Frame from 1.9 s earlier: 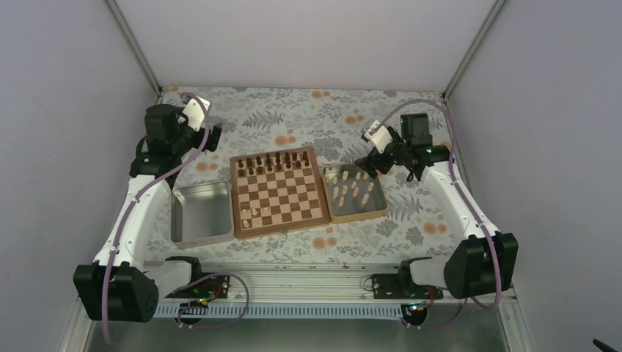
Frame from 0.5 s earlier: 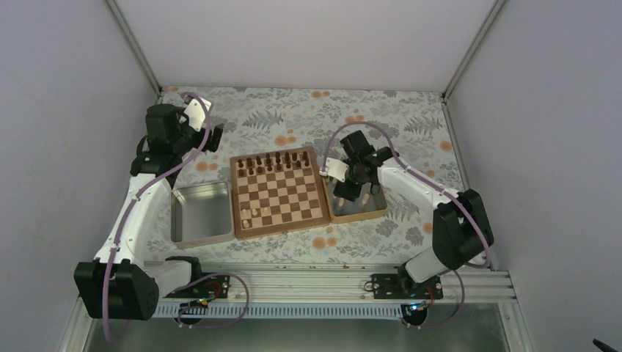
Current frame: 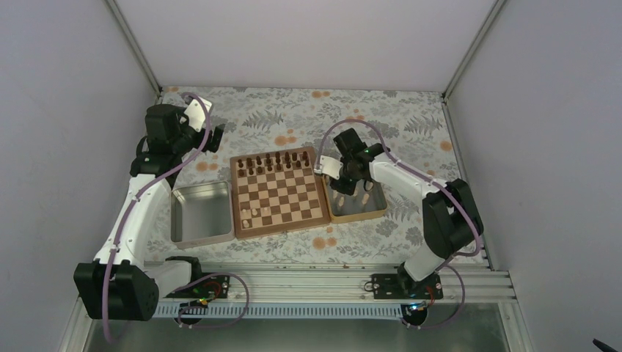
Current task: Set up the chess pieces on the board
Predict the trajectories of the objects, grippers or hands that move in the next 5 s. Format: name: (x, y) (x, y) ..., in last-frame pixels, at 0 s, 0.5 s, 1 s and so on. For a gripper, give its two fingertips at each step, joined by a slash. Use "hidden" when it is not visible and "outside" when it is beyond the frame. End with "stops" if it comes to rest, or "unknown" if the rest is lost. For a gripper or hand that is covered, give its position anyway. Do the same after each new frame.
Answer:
light wooden chess piece: (335, 193) (335, 193) hidden hidden hidden hidden hidden hidden hidden (286, 214) (286, 214)
robot's right gripper: (333, 188)/(335, 180) (334, 191)/(336, 184) (334, 193)/(335, 189) (334, 177)/(335, 174) (295, 185)/(295, 181) (282, 208)/(282, 204) (283, 212)/(283, 209) (283, 215)/(283, 211) (285, 218)/(284, 211) (287, 219)/(286, 206) (334, 185)/(338, 173)

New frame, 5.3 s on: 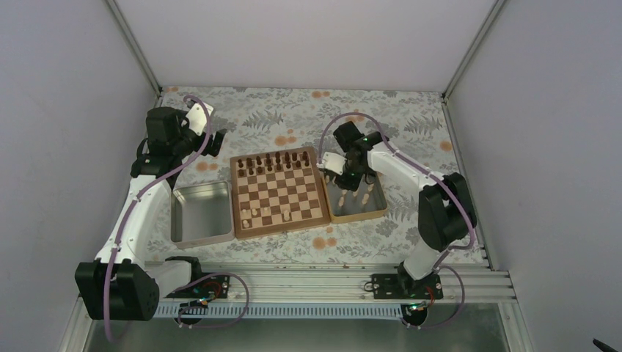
robot's right gripper: (341, 187)/(344, 179) (343, 186)/(346, 178) (344, 188)/(346, 182) (345, 188)/(346, 186) (344, 174)/(345, 172) (288, 165)/(289, 163) (257, 210)/(257, 208) (254, 218)/(254, 216) stops

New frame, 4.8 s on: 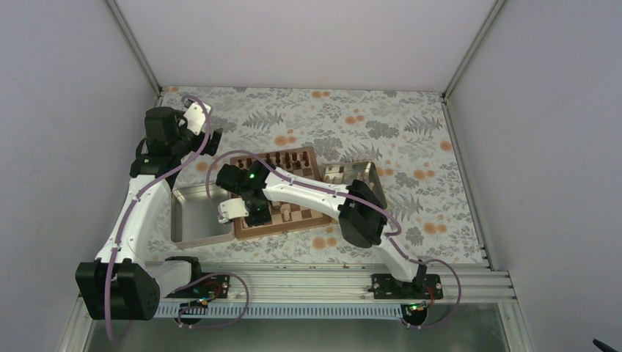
robot's right gripper: (255, 222)/(254, 217) (258, 216)/(256, 207) (339, 155)/(344, 146) (344, 171)/(348, 163) (344, 172)/(348, 164) (346, 178)/(350, 171) (347, 176)/(348, 174) (346, 177)/(348, 172) (345, 174)/(346, 172) (342, 157)/(343, 156) (307, 191)/(308, 189)

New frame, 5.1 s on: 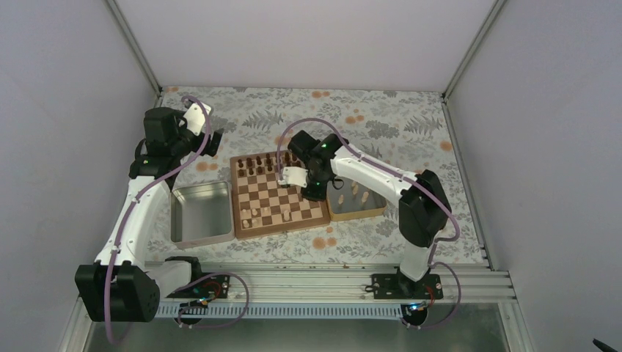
robot's right gripper: (308, 198)/(308, 196) (304, 209)/(305, 208) (305, 211)/(305, 209) (306, 211)/(306, 210) (307, 215)/(308, 205) (329, 189)/(332, 178) (354, 190)/(359, 182) (354, 188)/(358, 181) (356, 187)/(357, 185) (357, 174)/(358, 173) (306, 164)/(306, 163)

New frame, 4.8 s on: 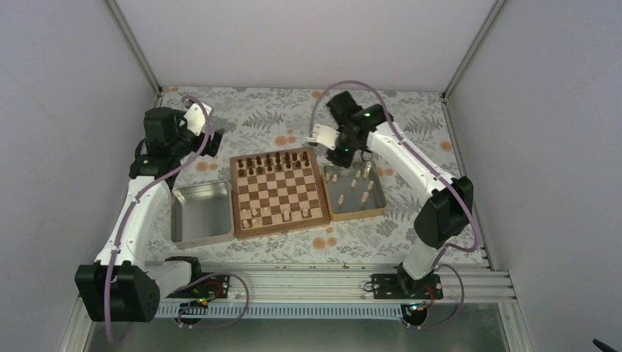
robot's right gripper: (331, 159)/(332, 158) (276, 188)/(276, 186) (264, 214)/(263, 213) (265, 215)/(265, 213) (267, 216)/(267, 215) (264, 215)/(264, 214) (263, 215)/(263, 214) (264, 217)/(263, 211) (281, 192)/(281, 185) (354, 181)/(357, 176) (360, 193)/(363, 188)

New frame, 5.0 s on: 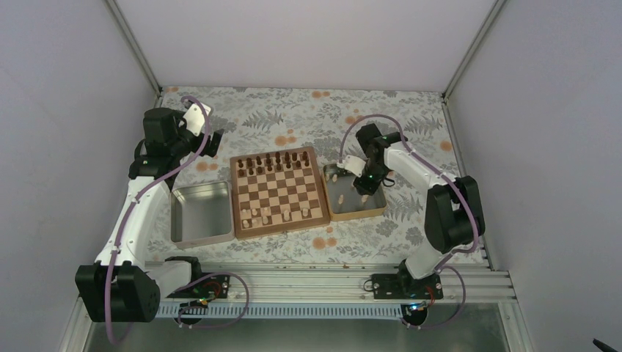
light wooden chess piece: (364, 197) (364, 197) (364, 197) (365, 197) (365, 192) hidden hidden hidden hidden hidden (276, 216)
robot's right gripper: (360, 193)/(363, 188) (363, 196)/(366, 191) (362, 196)/(367, 189) (363, 198)/(367, 191) (365, 196)/(367, 193) (349, 164)/(350, 162) (290, 194)/(290, 191) (276, 219)/(276, 216) (275, 221)/(275, 218) (275, 219)/(275, 216) (277, 215)/(277, 212)

